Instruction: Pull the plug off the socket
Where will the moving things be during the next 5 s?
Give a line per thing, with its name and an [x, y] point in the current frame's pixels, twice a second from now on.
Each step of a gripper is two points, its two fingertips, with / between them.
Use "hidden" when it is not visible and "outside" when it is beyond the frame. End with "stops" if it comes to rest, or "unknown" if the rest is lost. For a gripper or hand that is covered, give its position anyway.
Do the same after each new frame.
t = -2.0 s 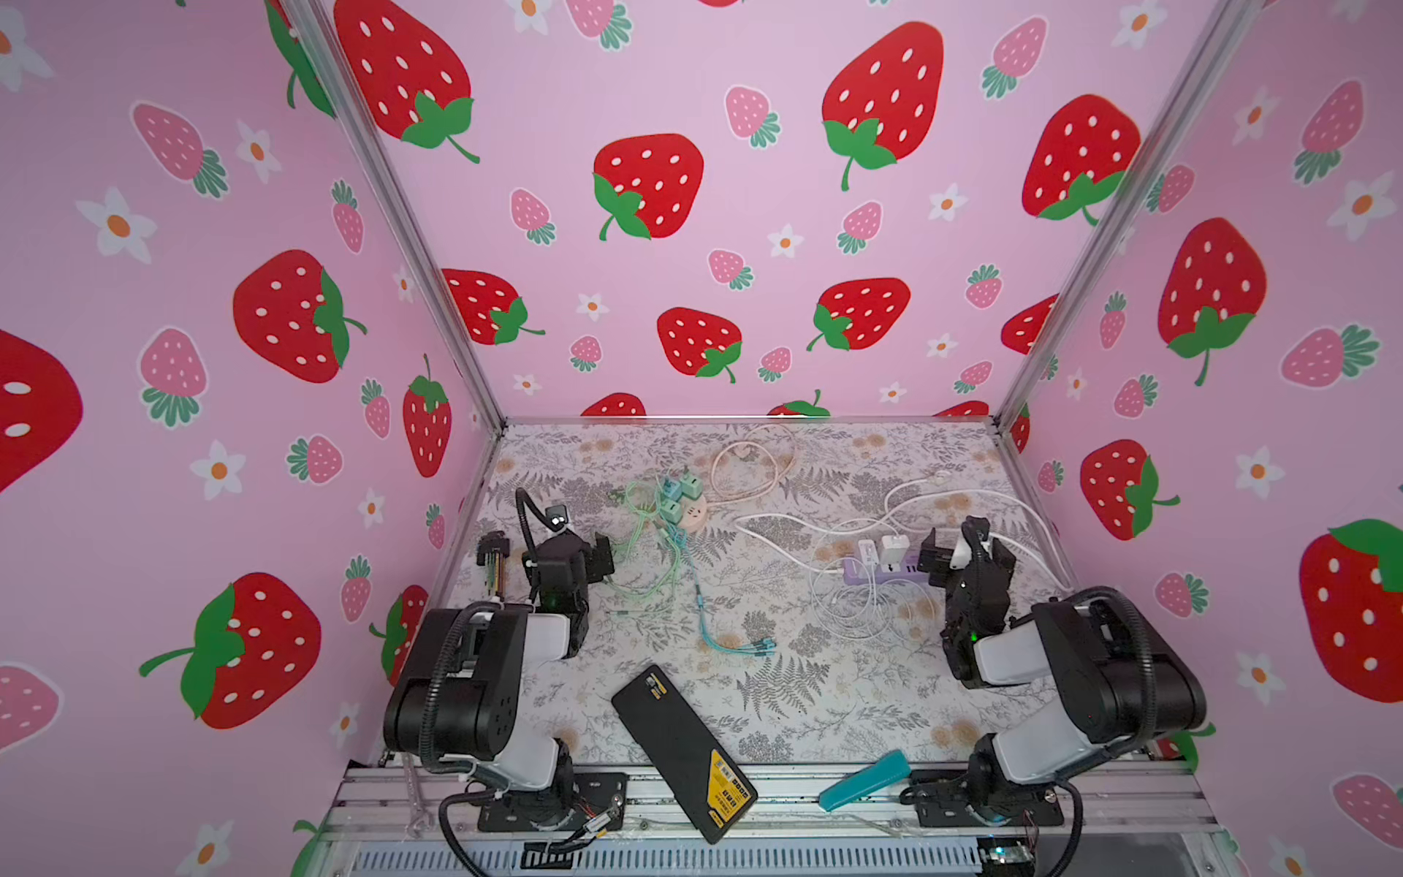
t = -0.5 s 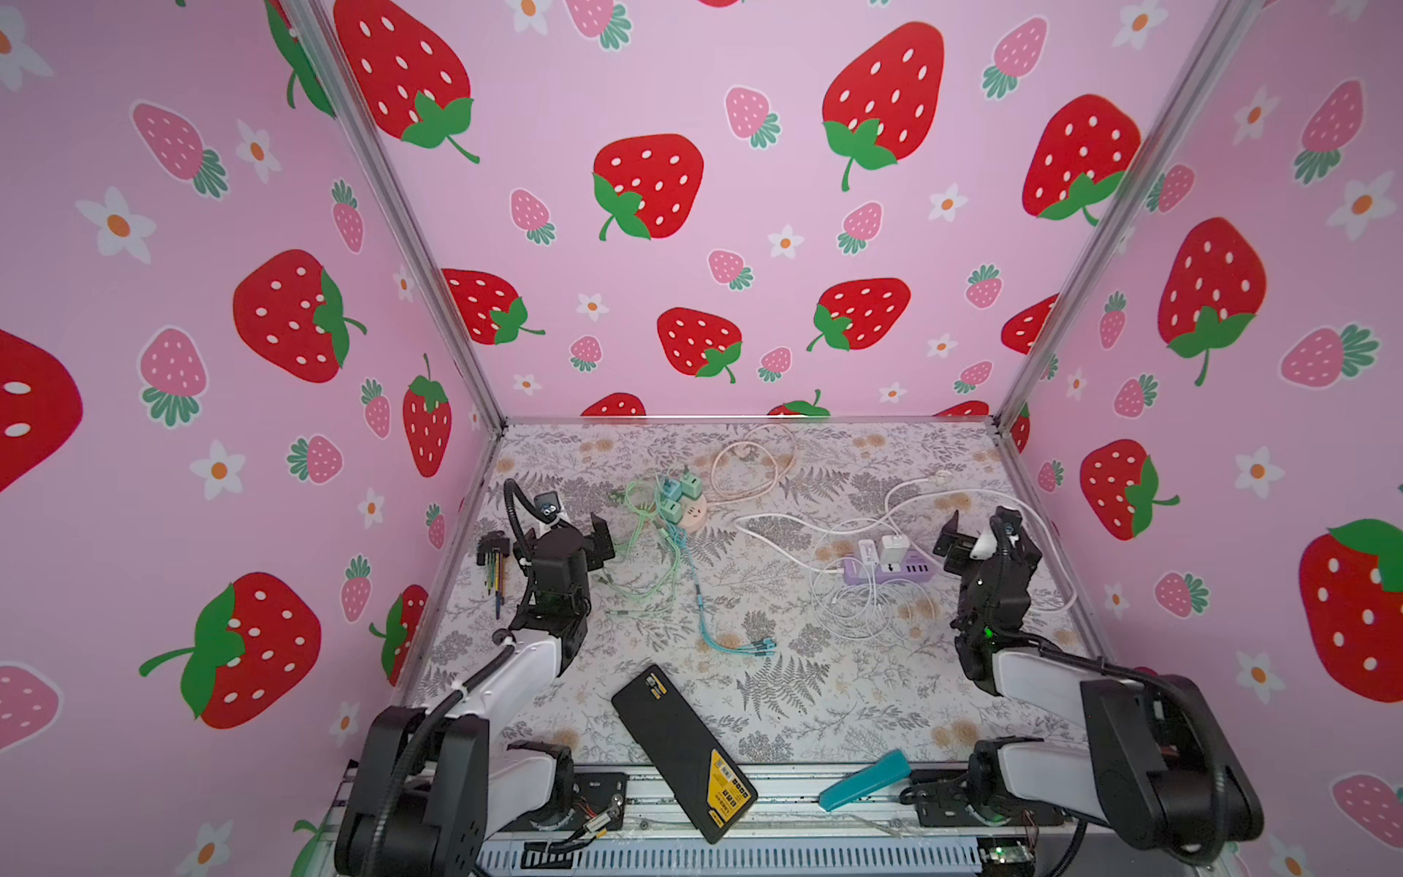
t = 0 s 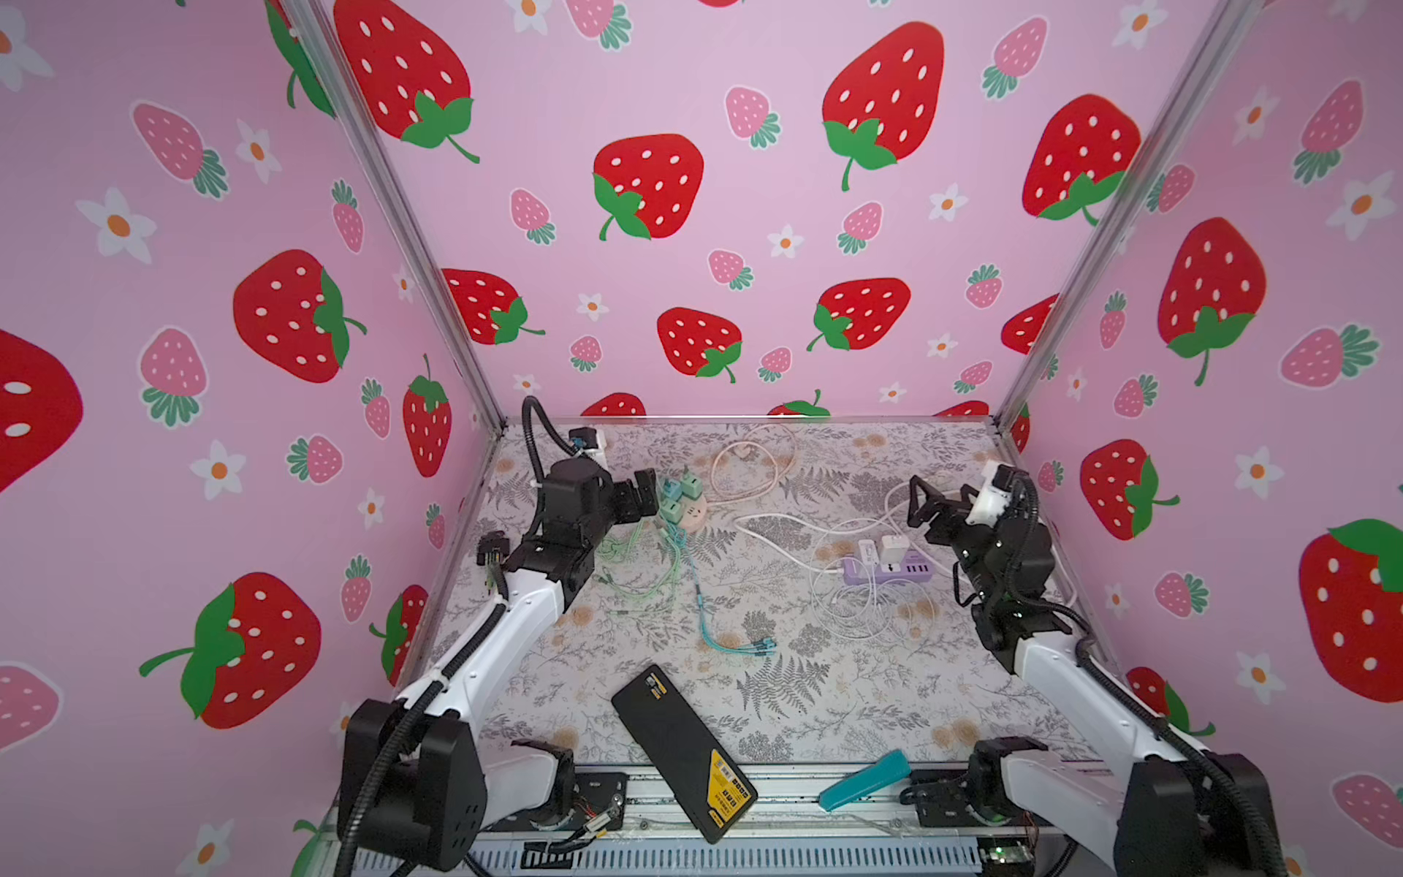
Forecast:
round pink socket: [682, 513] [682, 513] [682, 513] [682, 513] [682, 513] [681, 519] [681, 547] [687, 572] stops
mint green plug: [688, 485] [688, 485] [688, 485] [688, 485] [688, 485] [688, 490] [687, 518] [692, 541] stops
robot's left gripper: [599, 479]/[650, 473] [638, 484]/[682, 485] [660, 497]/[697, 502] [659, 500]/[689, 506] [661, 505]/[683, 510] [663, 507]/[681, 511] [662, 544]/[681, 549] [667, 572]/[687, 578] stops
robot's right gripper: [914, 477]/[958, 487] [804, 509]/[837, 494] [782, 527]/[816, 507] [780, 532]/[814, 512] [777, 535]/[811, 515] [772, 539]/[806, 521] [735, 551]/[768, 532] [715, 562]/[752, 546] [706, 566]/[744, 547] [695, 519]/[734, 496] [688, 559]/[721, 536]

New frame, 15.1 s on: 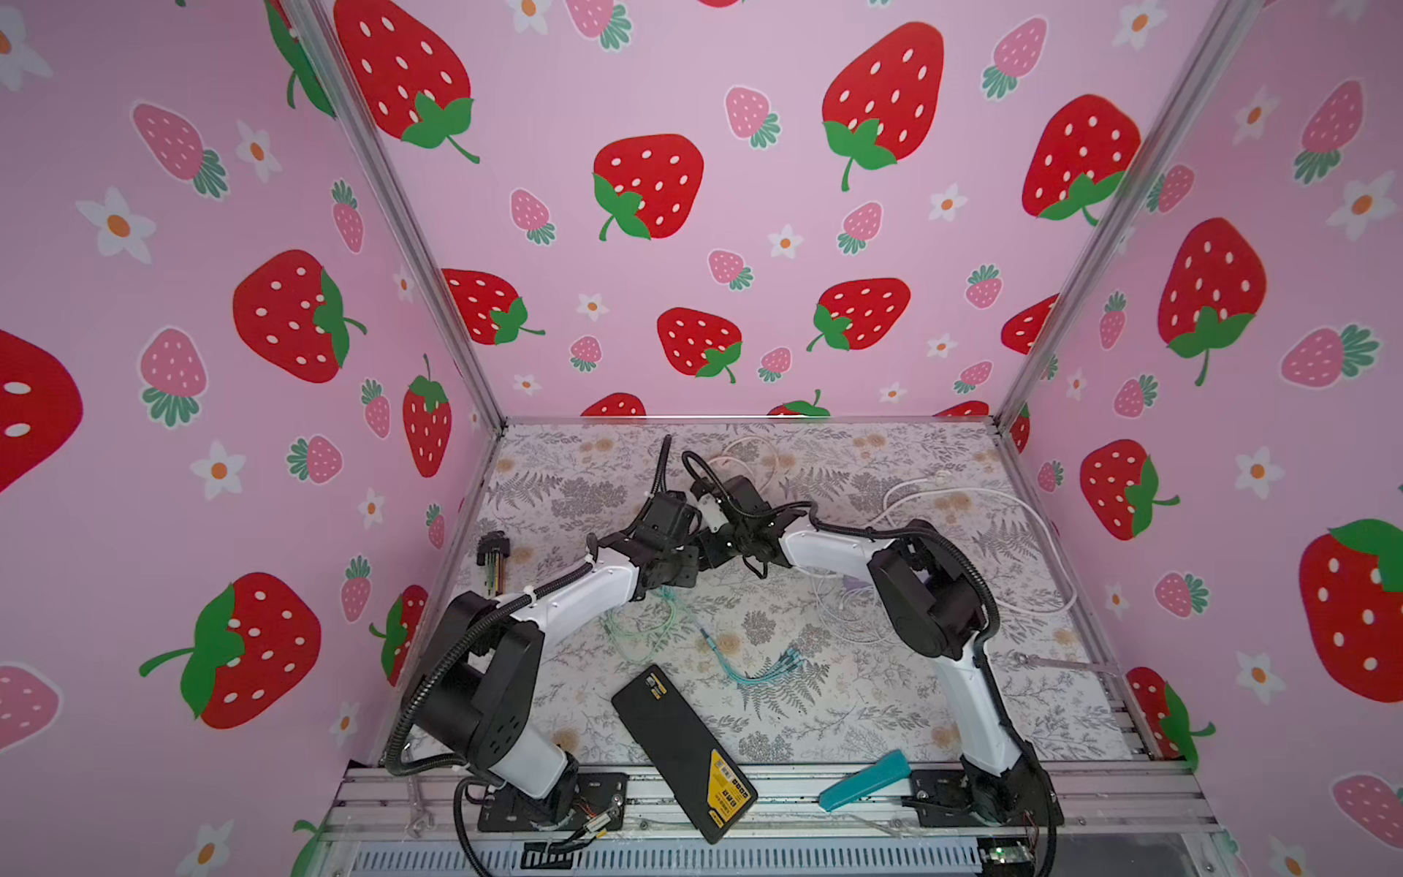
robot's left gripper: [671, 560]/[691, 563] [671, 544]/[692, 547] [661, 514]/[684, 517] [596, 475]/[623, 475] [523, 433]/[551, 430] [570, 473]/[592, 471] [598, 486]/[617, 483] [606, 500]/[624, 496] [599, 494]/[623, 487] [595, 483]/[621, 476] [582, 440]/[613, 435]

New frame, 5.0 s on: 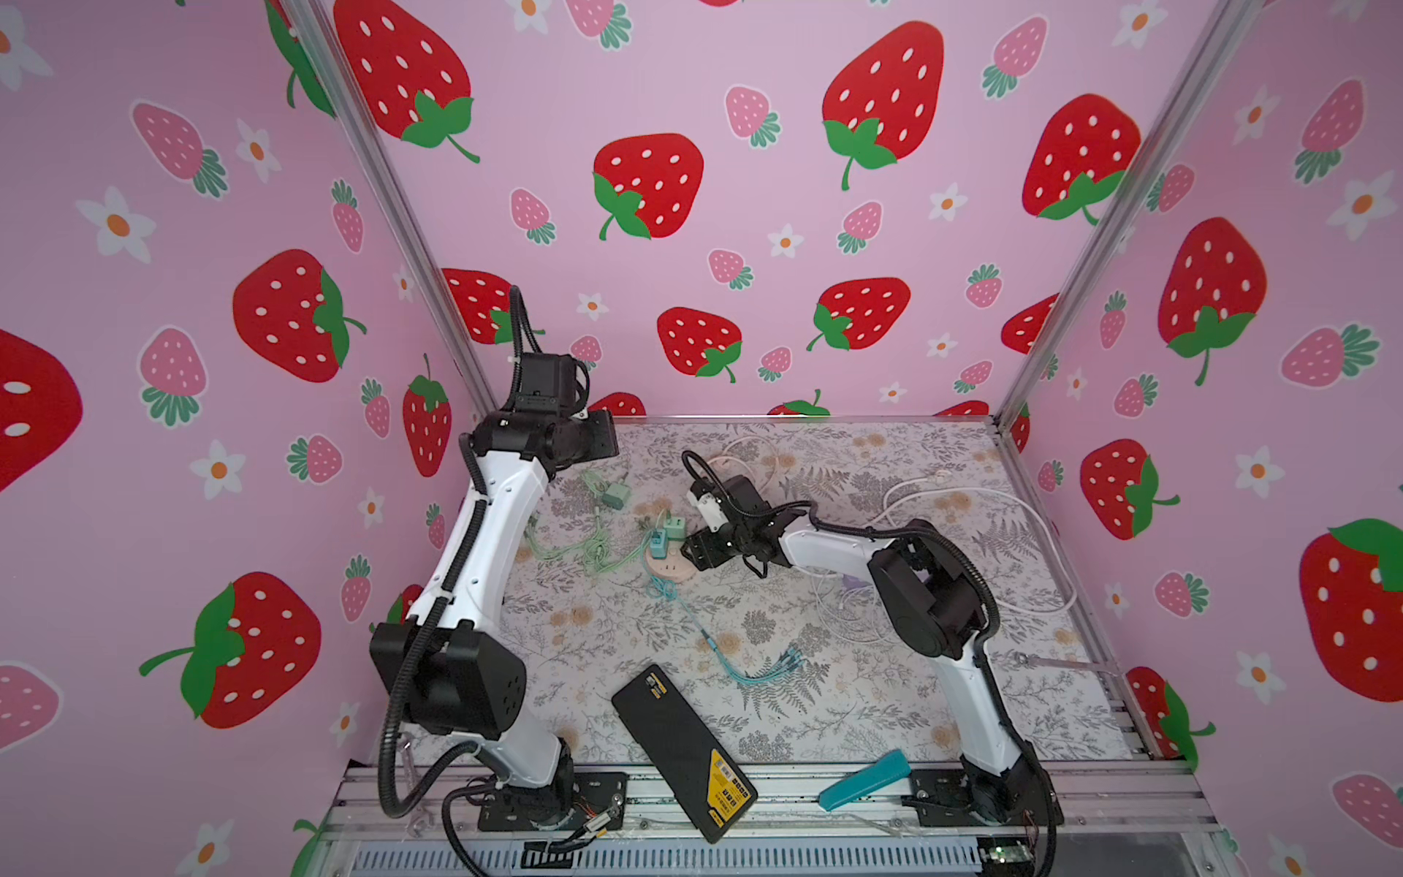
robot's left gripper: [582, 440]/[613, 435] [625, 515]/[657, 519] [636, 554]/[663, 558] [645, 565]/[670, 568] [644, 561]/[673, 563] [651, 553]/[680, 554] [652, 546]/[681, 546] [652, 542]/[674, 542] stops

